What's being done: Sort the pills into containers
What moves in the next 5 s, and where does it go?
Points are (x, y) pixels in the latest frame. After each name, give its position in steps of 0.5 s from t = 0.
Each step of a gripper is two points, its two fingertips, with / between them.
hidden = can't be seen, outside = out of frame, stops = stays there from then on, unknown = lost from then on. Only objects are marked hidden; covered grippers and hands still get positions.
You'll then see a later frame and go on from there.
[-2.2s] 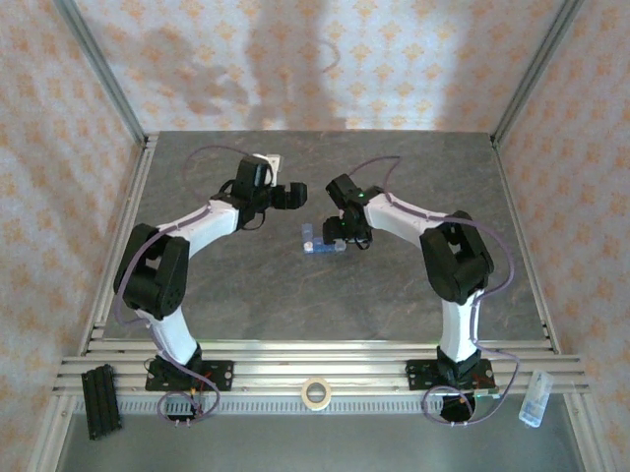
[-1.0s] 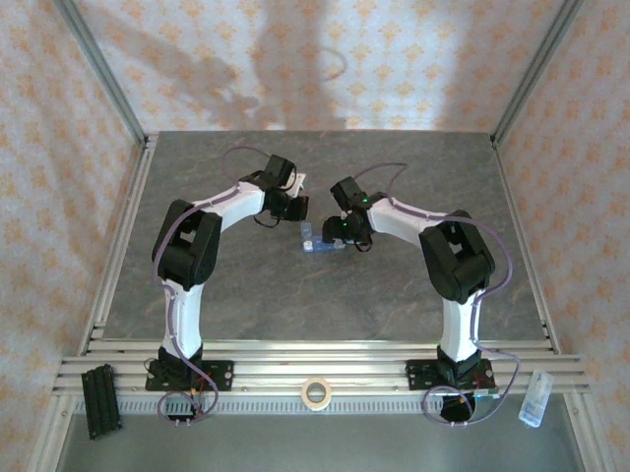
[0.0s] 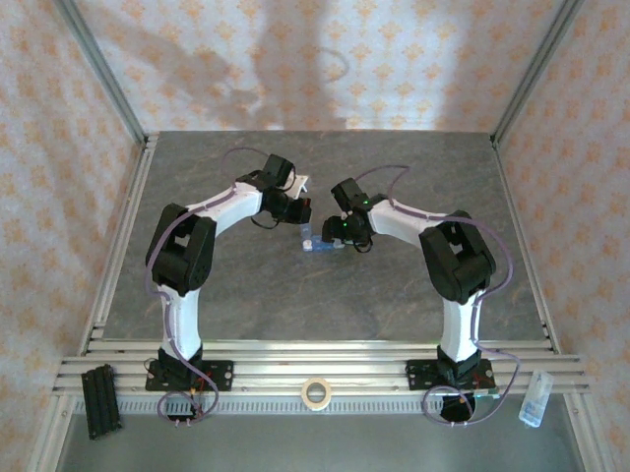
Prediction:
robot's left gripper: (309, 219)/(309, 219) (311, 221)/(311, 221) (307, 201)/(307, 201) (305, 215)/(305, 215) (307, 219)/(307, 219) (310, 231)/(310, 231) (308, 224)/(308, 224) (304, 209)/(304, 209) (304, 220)/(304, 220) (305, 229)/(306, 229) (308, 243)/(308, 243)

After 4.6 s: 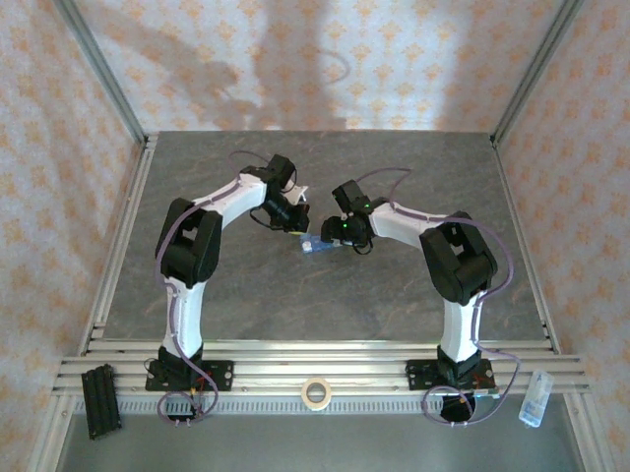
robot's left gripper: (306, 232)/(306, 232) (308, 244)/(308, 244) (308, 250)/(308, 250) (308, 249)/(309, 249) (308, 250)/(308, 250) (307, 247)/(309, 247) (303, 187)/(312, 189) (242, 167)/(278, 169) (197, 179)/(236, 179) (181, 214)/(218, 210) (189, 222)/(224, 219)
robot's right gripper: (328, 239)/(348, 241) (328, 239)/(347, 241) (328, 239)/(347, 241) (328, 239)/(347, 242) (328, 239)/(347, 242) (328, 238)/(347, 241) (331, 237)/(352, 239) (352, 184)/(379, 190) (428, 169)/(461, 188) (459, 187)/(492, 207) (444, 217)/(477, 231)

